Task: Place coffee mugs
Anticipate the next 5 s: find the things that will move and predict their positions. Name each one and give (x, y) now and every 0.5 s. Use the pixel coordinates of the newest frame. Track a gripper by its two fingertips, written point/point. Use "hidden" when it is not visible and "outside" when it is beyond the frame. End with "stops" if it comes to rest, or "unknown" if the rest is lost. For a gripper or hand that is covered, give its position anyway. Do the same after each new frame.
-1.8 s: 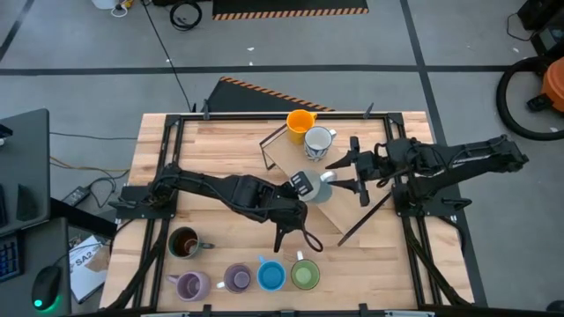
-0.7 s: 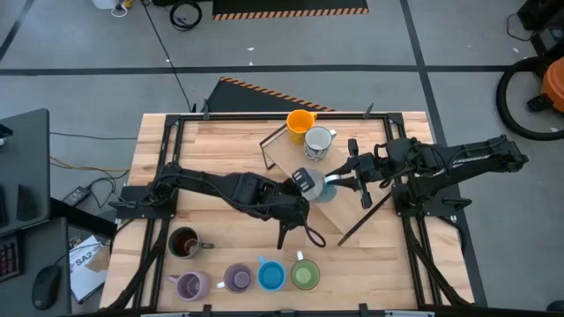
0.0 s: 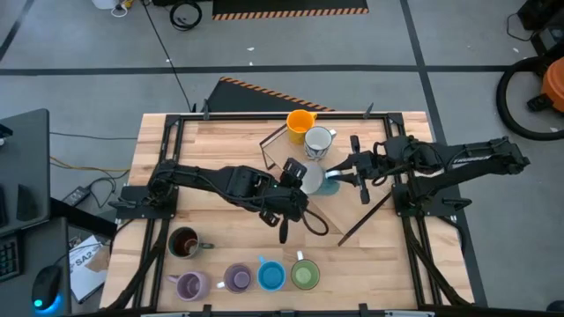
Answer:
pale blue mug with white interior: (320, 180) (322, 178) (328, 176) (330, 174) (328, 172) (324, 170) (323, 169) (325, 169) (326, 167) (329, 166) (330, 165)
robot's left gripper: (301, 183)/(295, 194) (300, 191)/(295, 203) (304, 207)/(300, 215) (304, 216)/(300, 223) (291, 211)/(289, 219) (292, 201)/(291, 209) (298, 186)/(299, 193) (304, 182)/(305, 189) (311, 182)/(312, 189) (314, 178)/(315, 185) (315, 175)/(316, 183)
robot's right gripper: (327, 177)/(327, 172) (334, 175)/(333, 170) (341, 171)/(341, 167) (344, 170)/(343, 166) (344, 168)/(343, 162) (342, 170)/(341, 163) (345, 162)/(345, 155) (345, 155)/(347, 149) (345, 158)/(347, 152) (347, 155)/(349, 149) (347, 153)/(350, 147)

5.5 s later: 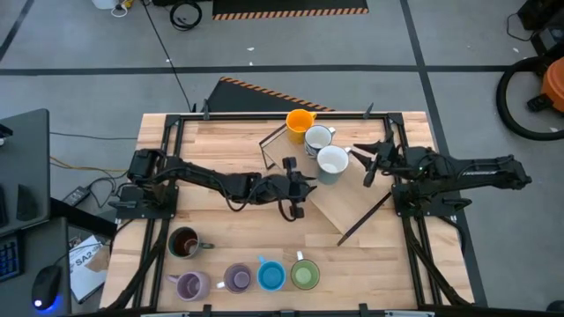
robot's right gripper: (351, 150)/(354, 144) (350, 152)/(353, 145) (347, 158)/(351, 152) (345, 161)/(348, 155) (346, 160)/(350, 155) (349, 167)/(353, 161) (352, 165)/(357, 158) (352, 157)/(356, 152) (353, 152)/(357, 146) (357, 147)/(361, 141) (358, 143)/(363, 138)

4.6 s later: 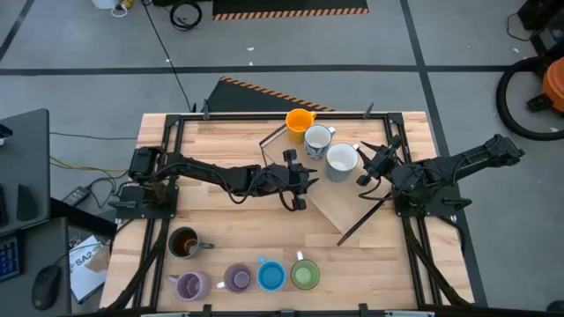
robot's left gripper: (317, 171)/(318, 178) (317, 172)/(318, 179) (317, 175)/(318, 182) (314, 178)/(315, 185) (313, 181)/(314, 188) (310, 184)/(311, 191) (294, 226)/(292, 233) (284, 235)/(282, 243) (282, 235)/(281, 243) (275, 231)/(274, 240) (271, 229)/(270, 237)
robot's right gripper: (357, 147)/(362, 141) (358, 143)/(363, 138) (355, 144)/(361, 138) (353, 150)/(360, 142) (357, 153)/(364, 145) (361, 154)/(368, 145) (361, 163)/(365, 151) (346, 204)/(347, 190) (331, 232)/(330, 218) (322, 265)/(319, 252) (320, 292)/(316, 280)

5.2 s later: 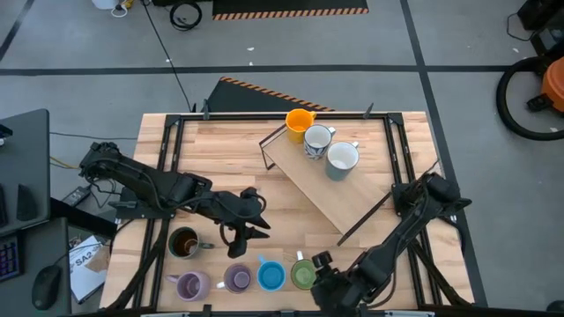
green mug: (305, 273) (305, 273) (305, 273) (306, 267) (307, 255) (307, 242) hidden hidden hidden hidden hidden
robot's left gripper: (270, 229)/(269, 237) (271, 224)/(270, 232) (270, 224)/(269, 232) (269, 224)/(268, 232) (268, 224)/(267, 232) (265, 224)/(264, 232) (260, 224)/(260, 232) stops
robot's right gripper: (320, 297)/(315, 284) (315, 290)/(310, 279) (314, 290)/(309, 280) (314, 283)/(313, 280) (307, 271)/(306, 268) (307, 258)/(307, 256) (310, 243)/(310, 241) (311, 240)/(312, 238) (315, 241)/(316, 240) (338, 223)/(339, 221) (354, 209)/(354, 207)

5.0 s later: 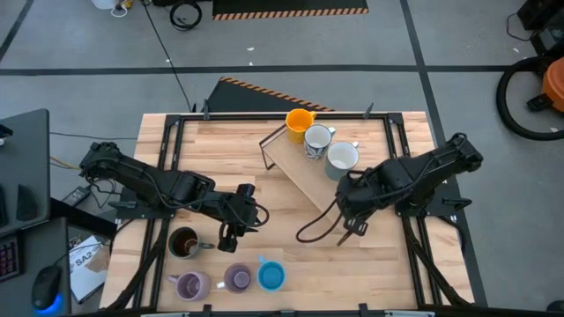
robot's left gripper: (261, 223)/(258, 231) (261, 223)/(258, 231) (261, 223)/(258, 231) (260, 223)/(258, 231) (260, 223)/(258, 231) (262, 221)/(259, 229) (265, 232)/(263, 240) (247, 254)/(247, 262) (217, 239)/(221, 245) (196, 237)/(202, 240) (194, 237)/(201, 239)
robot's right gripper: (354, 209)/(354, 207) (365, 198)/(365, 197) (363, 198)/(364, 196) (362, 199)/(364, 193) (363, 202)/(367, 193) (360, 195)/(364, 185) (350, 186)/(353, 174) (333, 202)/(333, 188) (332, 210)/(331, 196) (334, 214)/(332, 200) (333, 218)/(331, 204)

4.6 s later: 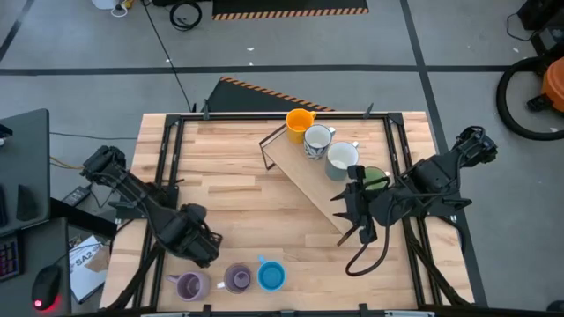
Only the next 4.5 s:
dark gray mug: hidden hidden hidden hidden hidden (226, 214) (250, 186) (266, 174) (273, 156) (275, 150)
robot's left gripper: (193, 236)/(200, 238) (193, 236)/(200, 238) (193, 236)/(200, 238) (193, 235)/(200, 237) (200, 237)/(202, 238) (224, 233)/(224, 236) (246, 195)/(245, 198) (256, 186)/(254, 188) (263, 163)/(261, 165) (266, 154)/(265, 157)
robot's right gripper: (334, 215)/(331, 201) (333, 219)/(330, 205) (335, 226)/(332, 212) (335, 226)/(332, 212) (337, 225)/(333, 212) (336, 216)/(335, 202) (338, 215)/(337, 202) (334, 204)/(335, 192) (331, 191)/(334, 179) (329, 188)/(332, 176)

